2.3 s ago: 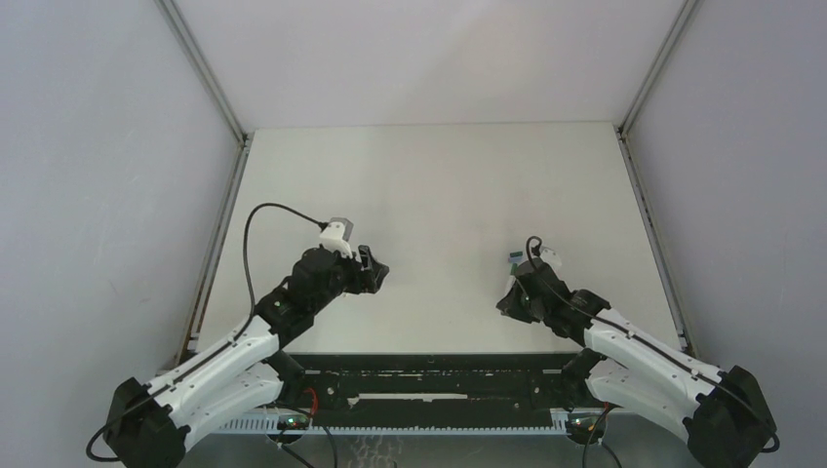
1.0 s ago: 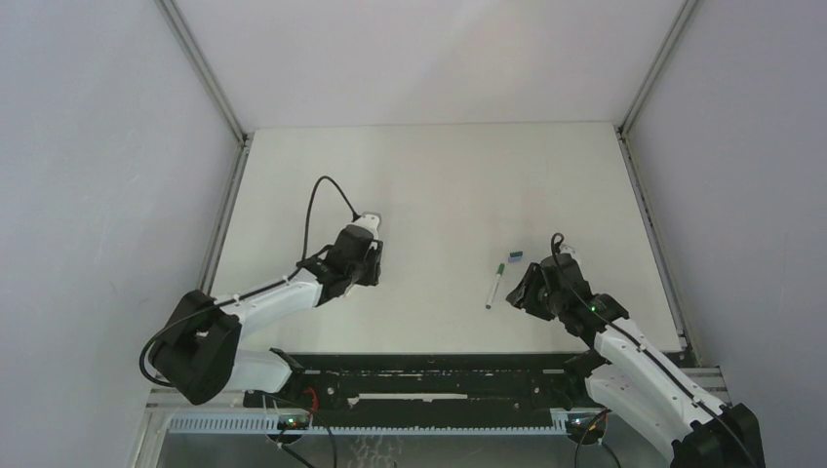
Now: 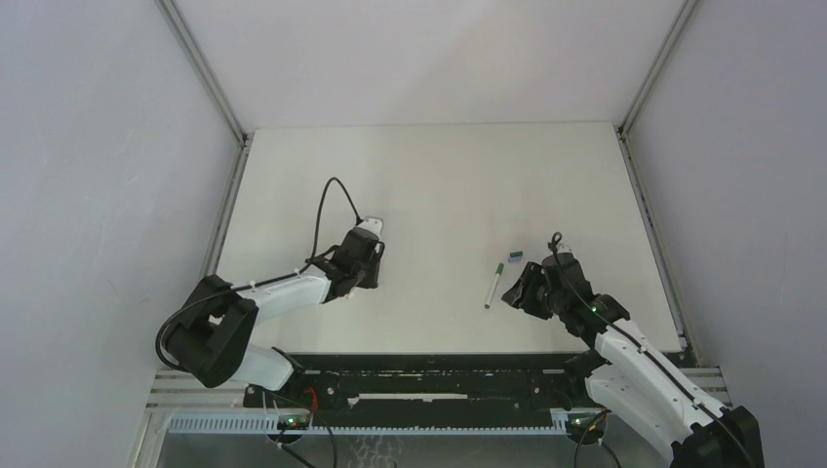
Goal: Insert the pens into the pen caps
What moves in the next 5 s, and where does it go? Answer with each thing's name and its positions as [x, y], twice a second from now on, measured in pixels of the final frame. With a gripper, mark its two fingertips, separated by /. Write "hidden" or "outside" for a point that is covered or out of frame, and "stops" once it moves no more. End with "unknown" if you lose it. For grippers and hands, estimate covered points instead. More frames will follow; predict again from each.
white pen with orange tip: [360, 278] [375, 286] [400, 284] [409, 262] [413, 248] [418, 254] [459, 304] [451, 340] hidden hidden [539, 292]
robot's left gripper: [366, 273]/[375, 275] [377, 279]/[382, 280] [404, 282]/[404, 282] [414, 244]/[414, 244] [412, 239]/[412, 239] [397, 239]/[415, 245] [417, 273]/[433, 304] [437, 314]/[444, 348] [448, 334]/[450, 358] [449, 352]/[449, 353] [434, 305]/[435, 308]
robot's right gripper: [506, 296]/[519, 301] [505, 295]/[519, 300] [495, 289]/[510, 293] [433, 295]/[449, 287] [400, 272]/[413, 265] [416, 273]/[417, 272] [463, 326]/[464, 325] [459, 359]/[460, 358] [446, 364]/[446, 364] [445, 364]/[446, 364] [471, 278]/[488, 276]

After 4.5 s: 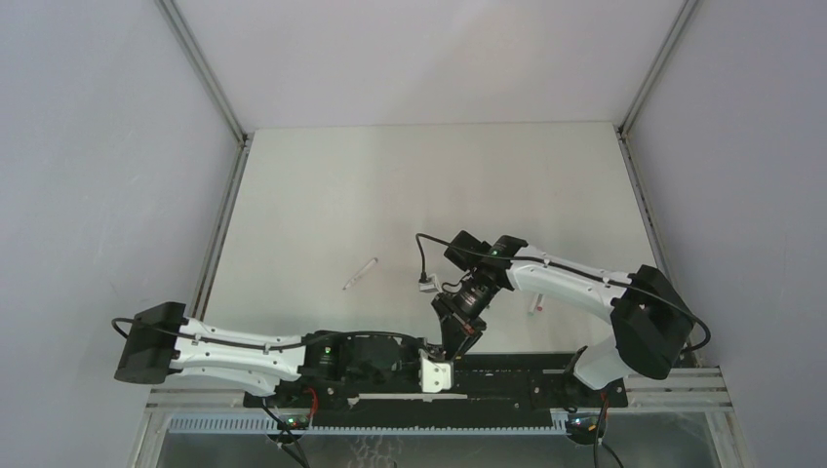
white pen with yellowish end: hidden hidden [389, 268] [394, 272] [394, 273] [394, 272] [392, 271] [392, 270] [396, 270] [411, 276] [416, 278]
teal pen cap: hidden hidden hidden [516, 255] [514, 256] [514, 257] [514, 257] [513, 256] [502, 251] [454, 232] [427, 232]
robot's left gripper: [449, 351]/[449, 353] [433, 304]/[434, 306] [403, 259]/[405, 260] [409, 265]/[410, 266] [409, 265]/[410, 266] [408, 264]/[410, 265] [406, 263]/[407, 264] [405, 263]/[407, 265] [411, 262]/[412, 263] [427, 271]/[428, 272] [435, 274]/[436, 275]
robot's right gripper: [445, 364]/[446, 364] [472, 277]/[490, 275] [507, 256]/[520, 256] [502, 247]/[512, 248] [503, 250]/[513, 251] [509, 252]/[519, 252] [514, 252]/[521, 253] [515, 249]/[521, 250] [511, 242]/[512, 242] [457, 212]/[458, 212] [423, 221]/[424, 221]

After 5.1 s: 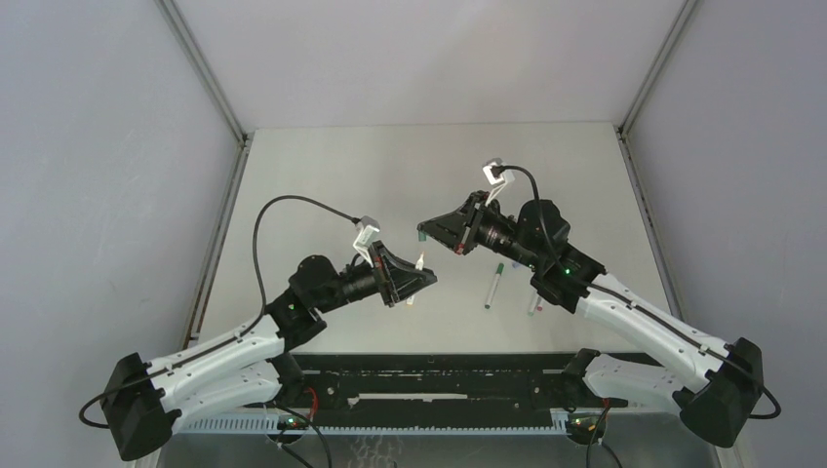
teal pen cap: [421, 234] [421, 240] [419, 244] [417, 246] [416, 247] [414, 246] [411, 242] [410, 248] [411, 255] stops
robot's right gripper: [420, 224]/[421, 224] [419, 230]/[420, 230] [418, 234]/[418, 233] [416, 237]/[417, 237] [414, 240]/[415, 239] [414, 242]/[415, 242] [414, 256]/[422, 251] [426, 243]/[437, 226] [406, 254]/[410, 246] [406, 256]/[407, 254] [403, 258]/[404, 256]

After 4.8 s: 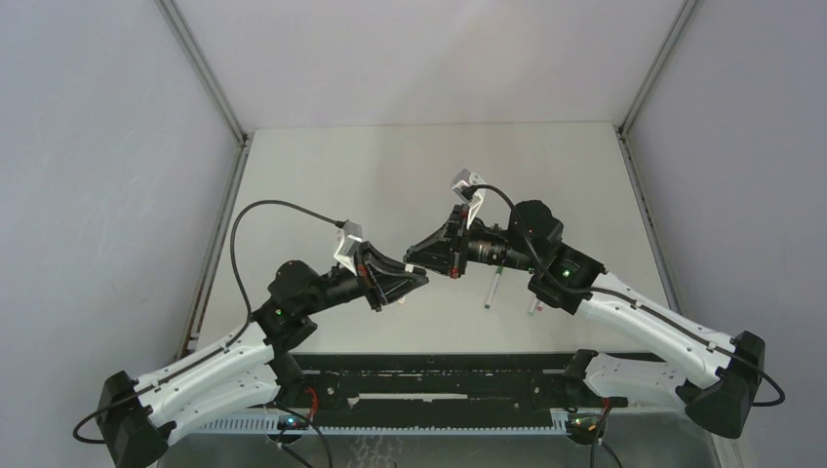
white pen with yellowish end: [407, 278] [405, 282] [405, 285] [406, 288] [406, 291] [403, 301] [403, 268] [406, 272] [409, 277] [408, 282] [403, 291]
robot's left gripper: [426, 272]/[427, 274] [425, 275]/[425, 277] [424, 284]/[424, 286] [422, 285]/[423, 287] [422, 288]/[422, 290] [420, 301]/[420, 303] [422, 271]/[422, 273] [428, 277]/[428, 279] [428, 282]/[429, 285] [427, 285]/[427, 287] [421, 292]/[421, 295]
robot's right gripper: [404, 257]/[405, 256] [402, 262]/[403, 261] [400, 271]/[401, 269] [400, 272]/[401, 271] [402, 274]/[402, 273] [399, 288]/[400, 287] [423, 310]/[431, 293] [426, 277]/[435, 258] [400, 266]/[406, 250] [399, 262]/[400, 261] [393, 276]/[394, 274]

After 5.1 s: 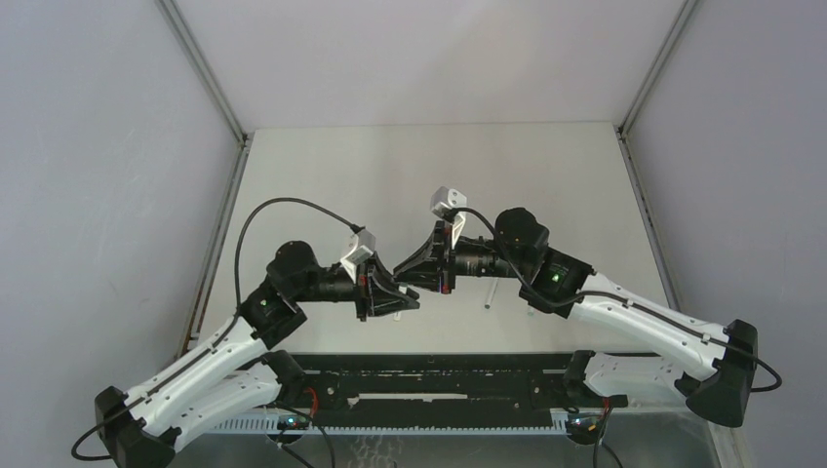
white pen with yellowish end: [402, 295] [448, 268] [480, 279] [512, 291] [528, 297] stops
white pen with bluish tip: hidden hidden hidden [360, 273] [360, 273] [362, 253] [372, 245] [385, 247] [398, 260] [432, 266] [439, 273]
robot's left gripper: [419, 296]/[419, 299] [411, 264]/[420, 299] [367, 269]/[393, 269] [362, 290]/[387, 276] [348, 288]/[373, 271] [344, 274]/[370, 257] [363, 250]/[384, 243] [392, 252]/[402, 252] [399, 273]/[399, 273] [432, 269]/[432, 269] [437, 278]/[437, 278]
robot's right gripper: [392, 279]/[392, 277] [445, 241]/[447, 240] [518, 263]/[520, 263] [521, 263]/[534, 267] [496, 244]/[514, 245] [417, 243]/[428, 240] [421, 241]/[429, 239] [440, 240]/[444, 239] [460, 241]/[468, 241] [444, 248]/[456, 245] [442, 250]/[442, 250]

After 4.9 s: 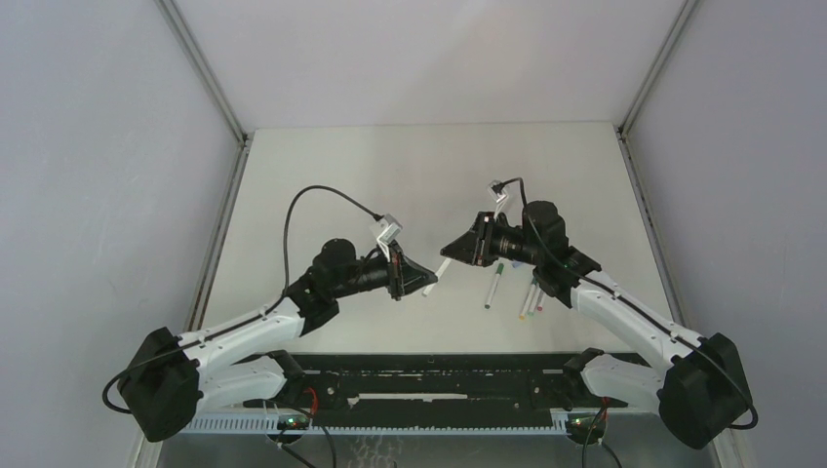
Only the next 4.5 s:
light blue pen cap: [518, 262] [518, 262] [518, 262] hidden hidden hidden hidden hidden [510, 257] [505, 246]
white pen with bluish tip: [438, 274] [443, 268] [432, 263] [379, 228] [369, 225] [368, 226] [367, 227] [372, 231] [396, 246] [423, 259]
robot's left gripper: [436, 277]/[436, 277] [437, 280]/[443, 287] [435, 280]/[436, 280] [383, 238]/[383, 238] [374, 240]/[375, 240] [374, 241]/[374, 241] [374, 241]/[374, 241] [375, 241]/[376, 241] [400, 260]/[400, 260] [436, 280]/[436, 280]
robot's right gripper: [442, 250]/[445, 250] [439, 252]/[439, 252] [456, 245]/[467, 244] [516, 262]/[527, 265] [518, 263]/[529, 266] [515, 256]/[529, 260] [518, 258]/[527, 261] [522, 259]/[524, 260] [517, 246]/[519, 246] [495, 231]/[496, 231]

